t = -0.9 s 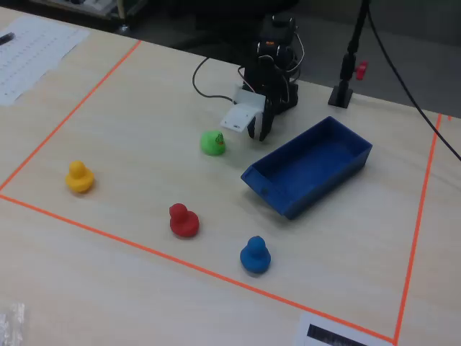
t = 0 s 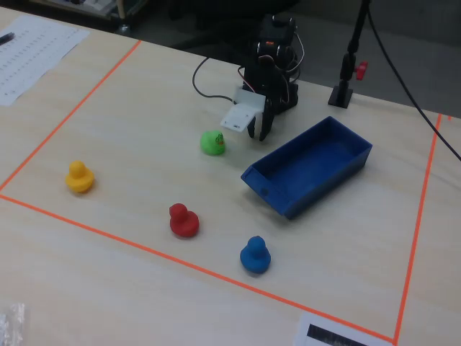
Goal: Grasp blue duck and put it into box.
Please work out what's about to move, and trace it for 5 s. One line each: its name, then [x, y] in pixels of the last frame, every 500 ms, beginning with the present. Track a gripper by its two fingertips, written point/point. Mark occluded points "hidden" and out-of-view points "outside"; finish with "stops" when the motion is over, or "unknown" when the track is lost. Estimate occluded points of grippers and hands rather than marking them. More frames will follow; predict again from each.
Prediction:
blue rubber duck: [256, 256] [256, 256] [256, 256] [256, 256] [256, 256] [256, 256] [256, 256] [254, 255] [266, 214] [286, 159] [298, 162]
gripper: [254, 139]/[258, 141] [254, 139]/[258, 141] [254, 139]/[258, 140] [254, 138]/[254, 138] [237, 129]/[251, 136] [231, 182]/[259, 193] [240, 231]/[267, 244] [243, 249]/[268, 262] [244, 240]/[249, 243] [298, 152]/[304, 153] [289, 157]/[305, 162]

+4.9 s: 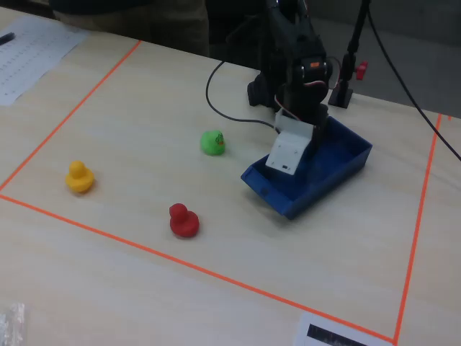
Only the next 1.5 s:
gripper: [297, 156]/[304, 158] [227, 128]/[240, 132] [227, 139]/[227, 139] [247, 141]/[247, 141]

